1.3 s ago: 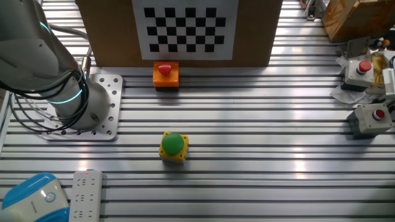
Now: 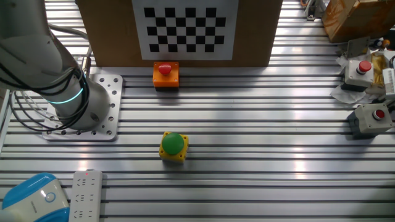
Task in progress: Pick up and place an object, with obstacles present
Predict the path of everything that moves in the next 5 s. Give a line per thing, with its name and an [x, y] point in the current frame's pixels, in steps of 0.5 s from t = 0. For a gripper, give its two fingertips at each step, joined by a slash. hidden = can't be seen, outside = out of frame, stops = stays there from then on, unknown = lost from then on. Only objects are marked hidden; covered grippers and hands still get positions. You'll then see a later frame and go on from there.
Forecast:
gripper: outside outside/[240, 1] outside/[238, 6] outside/[236, 11] [235, 3]/[236, 15] stops

